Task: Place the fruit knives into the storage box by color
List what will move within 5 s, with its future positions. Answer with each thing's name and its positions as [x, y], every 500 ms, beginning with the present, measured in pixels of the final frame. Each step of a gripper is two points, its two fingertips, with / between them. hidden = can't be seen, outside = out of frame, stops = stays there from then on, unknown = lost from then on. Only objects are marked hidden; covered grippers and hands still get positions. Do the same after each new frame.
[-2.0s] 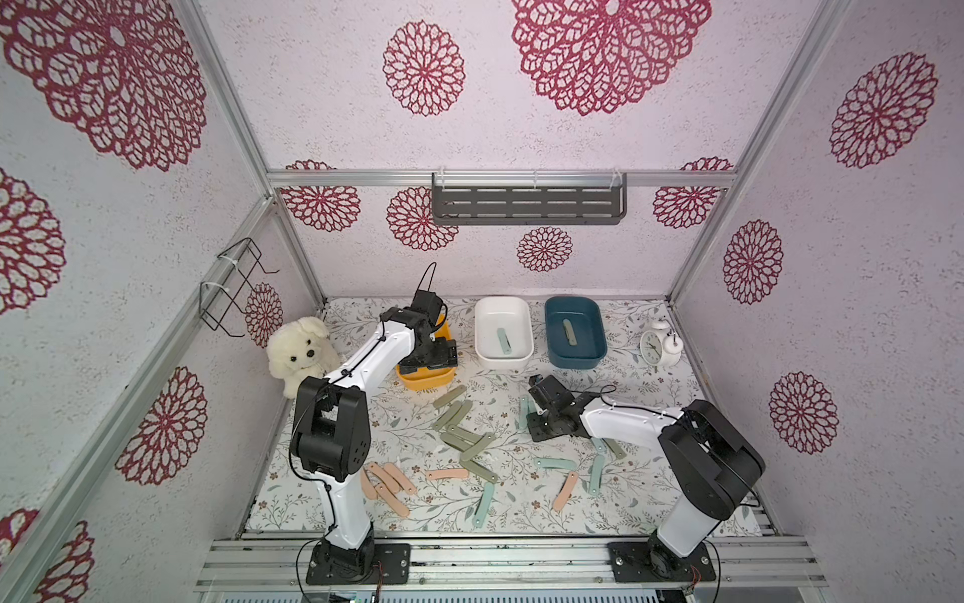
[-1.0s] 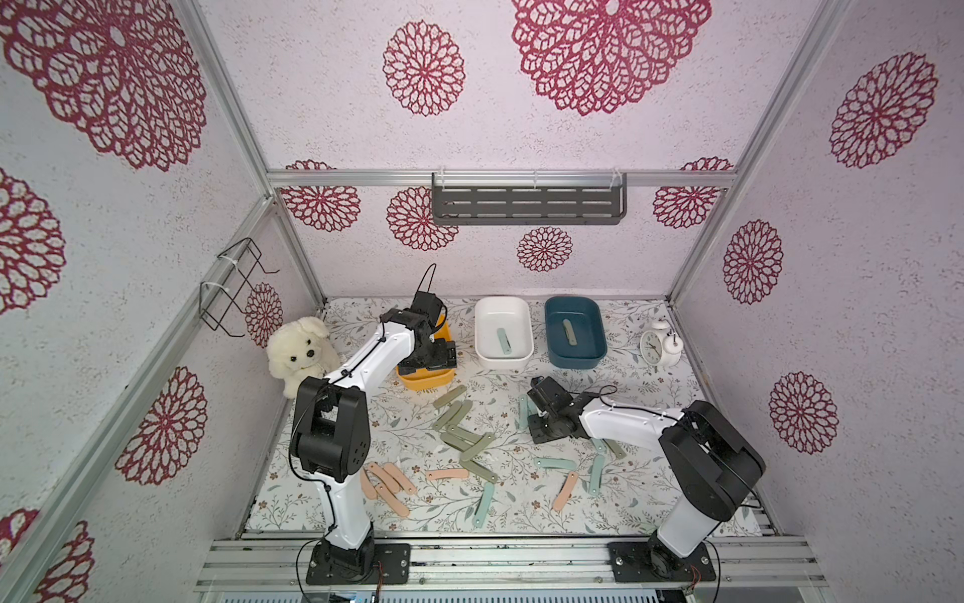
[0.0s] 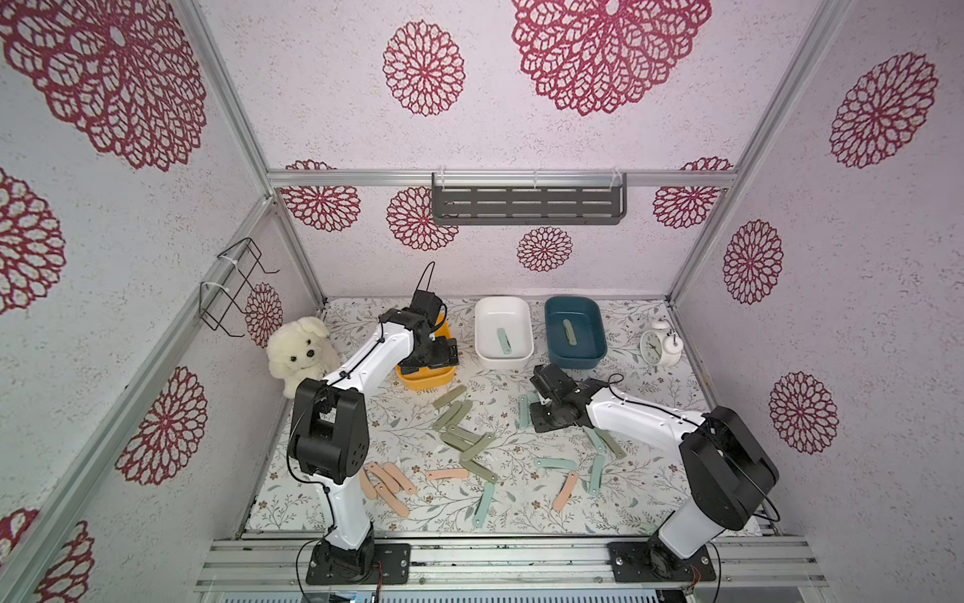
mint fruit knife: [541, 410] [529, 375] [516, 351] [510, 336] stops
mint fruit knife: [523, 412] [523, 412] [523, 412] [523, 412] [523, 412] [523, 412] [523, 412] [523, 412] [523, 412] [520, 386] [515, 353]
robot's left gripper: [417, 368]/[451, 360] [424, 351]/[458, 341] [425, 351]/[459, 341] [424, 355]/[458, 345] [428, 366]/[463, 357] [434, 393]/[470, 384] [437, 398]/[473, 390] [435, 396]/[471, 389] [434, 391]/[471, 384] [437, 383]/[473, 376] [444, 374]/[479, 367]
robot's right gripper: [537, 418]/[544, 416] [526, 384]/[533, 383] [515, 344]/[521, 343] [506, 341]/[514, 340] [503, 341]/[519, 337] [514, 403]/[531, 399] [516, 420]/[533, 416] [524, 422]/[533, 420] [526, 419]/[533, 418] [520, 391]/[527, 389] [516, 345]/[523, 344]

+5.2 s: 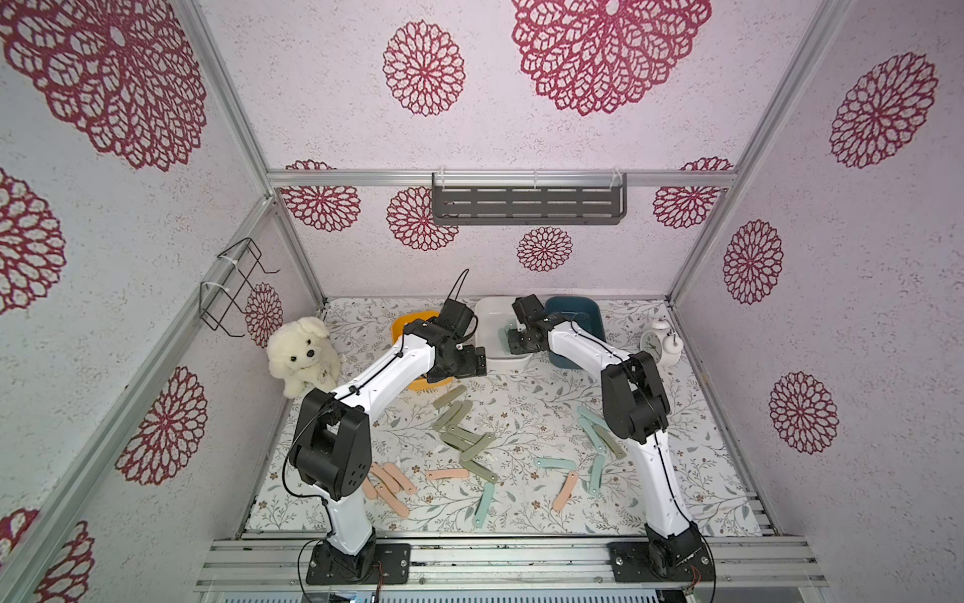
olive fruit knife: [477, 446] [477, 446] [477, 446] [477, 446] [478, 446] [479, 447] [480, 448] [483, 446] [492, 438] [520, 401] [560, 341]
robot's left gripper: [444, 375]/[479, 368] [447, 380]/[482, 373] [456, 423]/[492, 423] [463, 438]/[492, 442] [467, 445]/[486, 448] [469, 449]/[486, 453] [471, 455]/[481, 459] [474, 453]/[481, 455] [492, 436]/[493, 436] [525, 389]/[526, 389] [562, 332]/[563, 332]
robot's right gripper: [515, 342]/[521, 341] [507, 337]/[521, 335] [527, 372]/[549, 368] [539, 407]/[573, 402] [541, 405]/[575, 400] [541, 405]/[575, 400] [542, 404]/[576, 399] [544, 402]/[578, 397] [549, 395]/[583, 393] [571, 384]/[605, 388] [595, 380]/[626, 391]

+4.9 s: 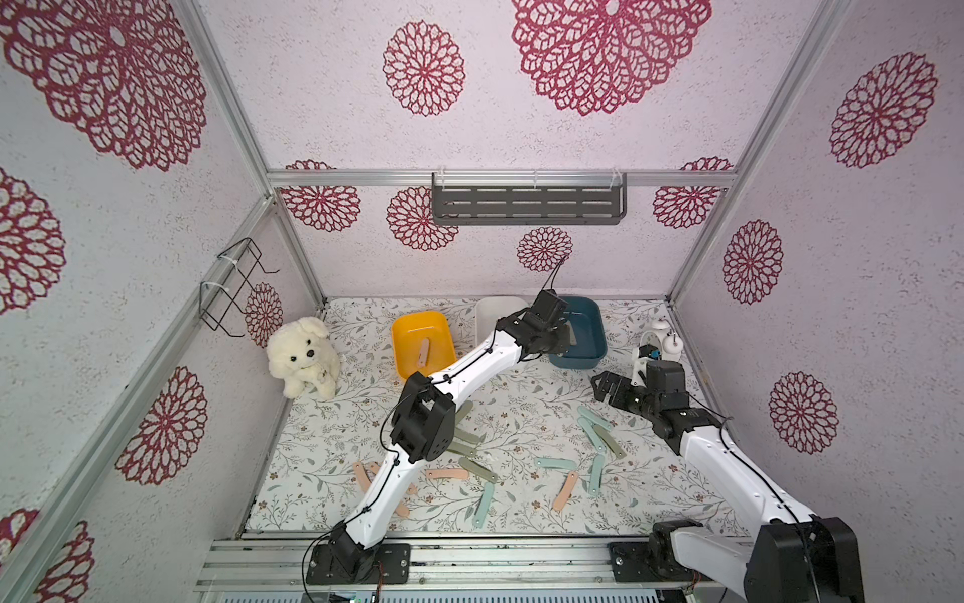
dark teal storage box: [575, 332] [575, 332] [575, 332] [575, 332] [574, 332] [562, 332] [552, 333] stops
olive fruit knife: [560, 341] [559, 344] [558, 346] [557, 347] [557, 347] [548, 345] [538, 346] stops
olive fruit knife: [569, 332] [569, 332] [569, 332] [569, 332] [568, 332] [562, 332] [550, 333] [543, 334] stops
robot's left gripper: [558, 337]/[559, 337] [563, 329]/[564, 329] [550, 339]/[569, 337] [524, 302]/[558, 293] [424, 332]/[458, 319] [364, 352]/[397, 335] [384, 361]/[409, 340] [398, 346]/[420, 325] [404, 346]/[426, 326] [385, 332]/[411, 313] [419, 384]/[451, 369]
robot's right gripper: [595, 378]/[626, 388] [597, 377]/[627, 388] [594, 370]/[622, 381] [595, 334]/[620, 342] [586, 336]/[606, 340] [575, 338]/[589, 339] [567, 341]/[577, 340] [563, 342]/[573, 340] [553, 346]/[572, 341] [553, 332]/[581, 326] [573, 409]/[596, 409]

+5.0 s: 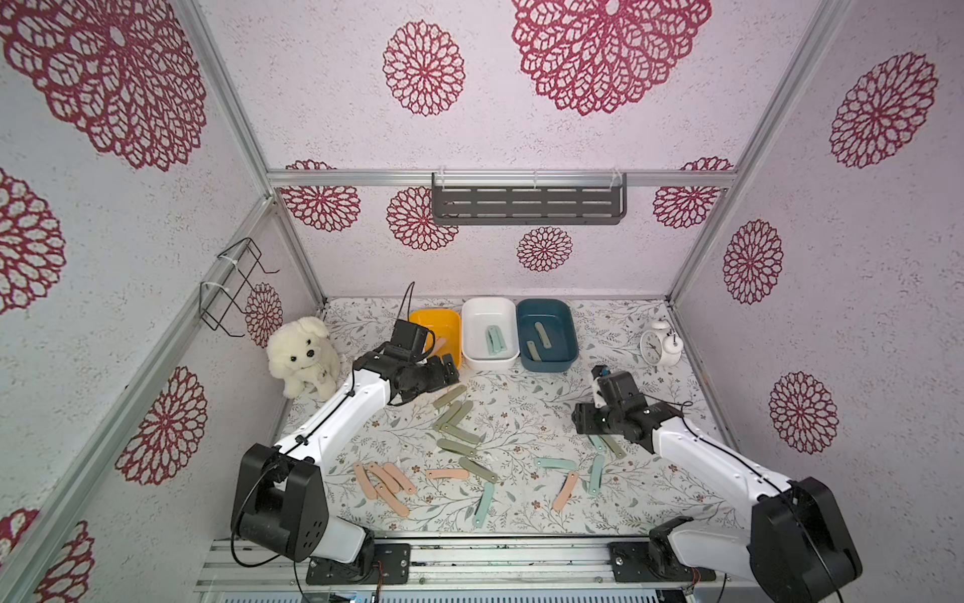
robot's left gripper: [422, 389]/[455, 374] [436, 410]/[470, 396] [442, 402]/[475, 389] [451, 389]/[484, 377] [451, 388]/[484, 378] [453, 387]/[486, 376] [455, 387]/[488, 377] [455, 386]/[488, 376] stops
robot's right gripper: [572, 417]/[596, 416] [598, 431]/[621, 439] [612, 433]/[633, 444] [608, 439]/[620, 446] [594, 442]/[603, 446] [592, 440]/[604, 444] [592, 435]/[604, 439] [589, 427]/[600, 430] [592, 424]/[601, 426] stops

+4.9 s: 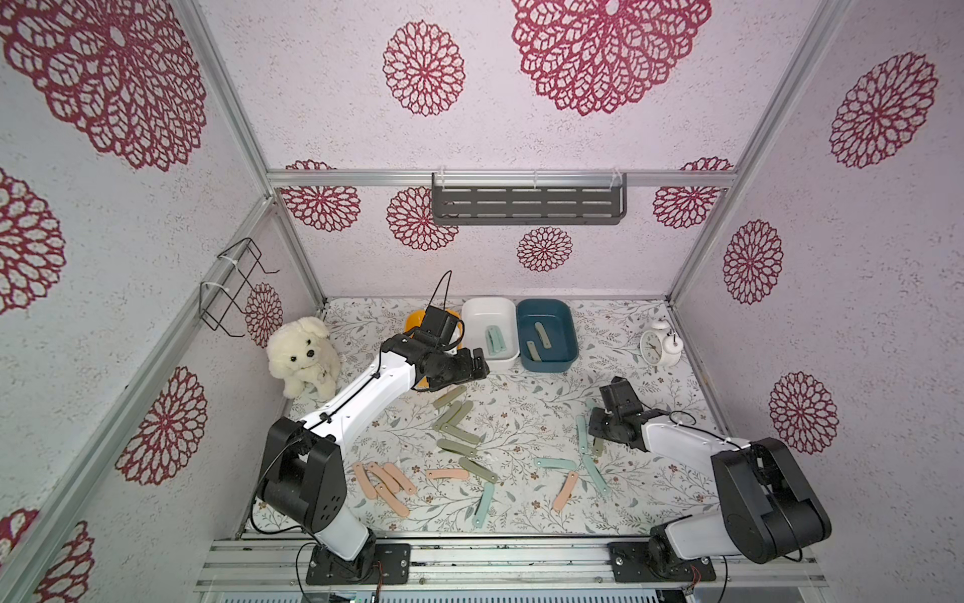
olive fruit knife: [600, 442] [601, 436] [596, 409] [573, 362] [552, 343] [542, 343] stops
olive fruit knife: [462, 434] [462, 434] [462, 434] [462, 434] [462, 434] [462, 434] [462, 434] [462, 434] [464, 435] [484, 406] [534, 345]
robot's left gripper: [452, 380]/[486, 369] [453, 380]/[486, 369] [455, 374]/[488, 363] [461, 359]/[493, 347] [454, 361]/[486, 349] [441, 375]/[473, 361] [415, 428]/[447, 409] [399, 432]/[428, 408] [399, 431]/[428, 407] [411, 406]/[441, 385] [425, 383]/[455, 366]
robot's right gripper: [597, 422]/[605, 424] [599, 422]/[606, 424] [597, 401]/[605, 403] [572, 337]/[579, 338] [540, 324]/[547, 324] [533, 321]/[548, 320] [484, 409]/[497, 400] [451, 435]/[462, 421] [455, 432]/[461, 426] [472, 407]/[478, 402] [536, 315]/[543, 313]

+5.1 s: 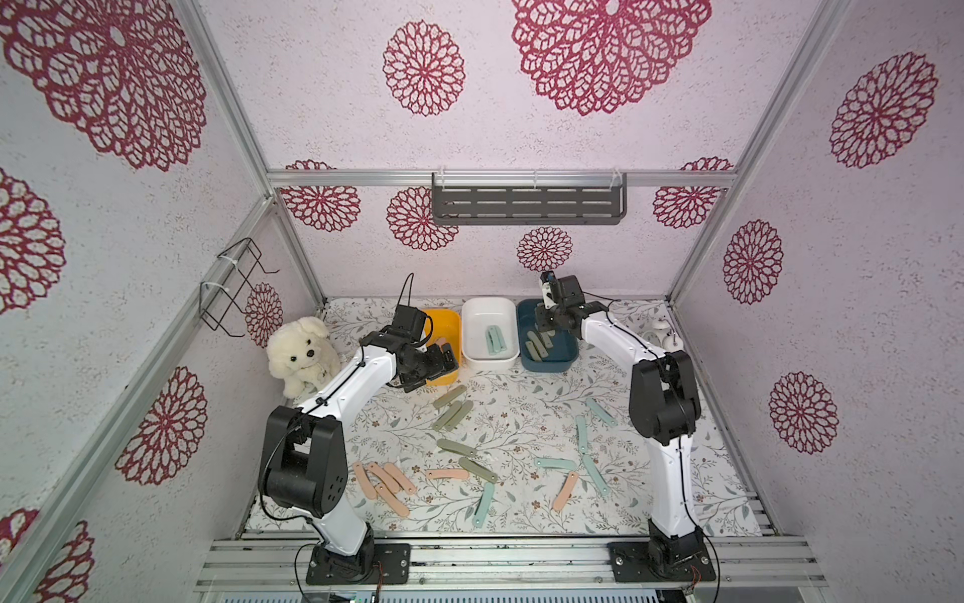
robot's left gripper: [425, 382]/[456, 365] [423, 385]/[454, 369] [403, 420]/[437, 401] [394, 471]/[419, 452] [406, 485]/[423, 471] [403, 491]/[420, 476] [410, 488]/[423, 477] [415, 480]/[426, 472] [402, 473]/[418, 461] [404, 464]/[412, 459] [406, 386]/[414, 383]
robot's right gripper: [540, 314]/[547, 313] [536, 327]/[547, 325] [526, 333]/[557, 325] [515, 388]/[546, 376] [514, 388]/[544, 375] [513, 389]/[543, 376] [512, 389]/[542, 376] [511, 387]/[542, 374] [510, 385]/[541, 372] [510, 386]/[541, 373] [502, 379]/[532, 367]

